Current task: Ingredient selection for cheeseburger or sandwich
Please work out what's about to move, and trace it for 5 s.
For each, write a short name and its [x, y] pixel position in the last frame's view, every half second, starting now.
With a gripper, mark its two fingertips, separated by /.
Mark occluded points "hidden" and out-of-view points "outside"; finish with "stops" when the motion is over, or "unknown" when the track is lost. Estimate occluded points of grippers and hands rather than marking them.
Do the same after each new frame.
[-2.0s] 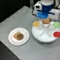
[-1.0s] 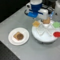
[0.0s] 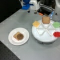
gripper: [30, 13]/[35, 14] [30, 14]/[35, 14] [30, 15]/[34, 15] [30, 17]/[33, 15] [30, 18]/[33, 15] [32, 19]/[34, 16] [32, 21]/[34, 17] [31, 23]/[33, 19] [32, 23]/[33, 20] [32, 24]/[34, 20] [33, 24]/[35, 21]

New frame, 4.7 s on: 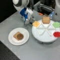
yellow cheese slice: [36, 24] [36, 24] [36, 24] [36, 24] [36, 24] [36, 24] [36, 24] [36, 23] [36, 23] [34, 21] [31, 20]
gripper: [33, 24]/[34, 20] [33, 25]/[35, 21] [33, 25]/[35, 21] [33, 25]/[35, 21] [34, 25]/[35, 21] [34, 25]/[36, 21] [34, 24]/[35, 23] [34, 23]/[35, 23] [34, 23]/[34, 23] [33, 21]/[33, 21] [30, 19]/[30, 19]

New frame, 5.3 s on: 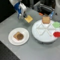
yellow cheese slice: [29, 19] [25, 20] [21, 21] [18, 23] [17, 26] [16, 28] [16, 29] [16, 30] [16, 32] [17, 33] [17, 34]
gripper: [27, 18]/[27, 18] [23, 18]/[24, 18] [19, 20]/[19, 20] [16, 22]/[16, 22] [15, 25]/[16, 25] [15, 27]/[15, 27] [14, 29]/[14, 29] [14, 30]/[14, 30] [15, 31]/[15, 31] [15, 32]/[15, 32] [16, 33]/[16, 33]

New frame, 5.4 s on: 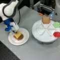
yellow cheese slice: [18, 34] [18, 35] [18, 35] [18, 35] [19, 36] [19, 36] stops
gripper: [16, 34]/[16, 34] [16, 34]/[16, 34] [16, 34]/[16, 34] [16, 34]/[16, 34] [16, 34]/[17, 34] [14, 32]/[17, 32] [16, 29]/[19, 29] [21, 23]/[24, 23] [26, 20]/[29, 22] [34, 19]/[39, 21] [40, 21]/[47, 23]

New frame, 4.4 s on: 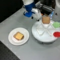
gripper: [33, 19]/[38, 21] [40, 20]/[46, 23] [42, 22]/[49, 25] [43, 24]/[50, 27] [44, 24]/[51, 27] [42, 25]/[49, 28] [42, 26]/[49, 29] [42, 26]/[49, 30] [42, 27]/[49, 30] [42, 27]/[49, 31] [42, 28]/[49, 31]

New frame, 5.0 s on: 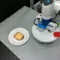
brown bread slice: hidden hidden hidden hidden hidden [38, 21] [37, 22] [36, 23] stops
red tomato slice: [57, 34] [57, 34] [57, 34] [57, 33] [58, 30] [58, 28] [57, 27] [57, 25] stops
gripper: [42, 28]/[49, 31] [42, 28]/[49, 31] [42, 28]/[49, 31] [41, 29]/[49, 30] [41, 29]/[49, 30] [41, 30]/[49, 29] [41, 31]/[49, 29] [42, 31]/[49, 28] [41, 31]/[49, 28] [41, 31]/[49, 28] [41, 30]/[48, 28]

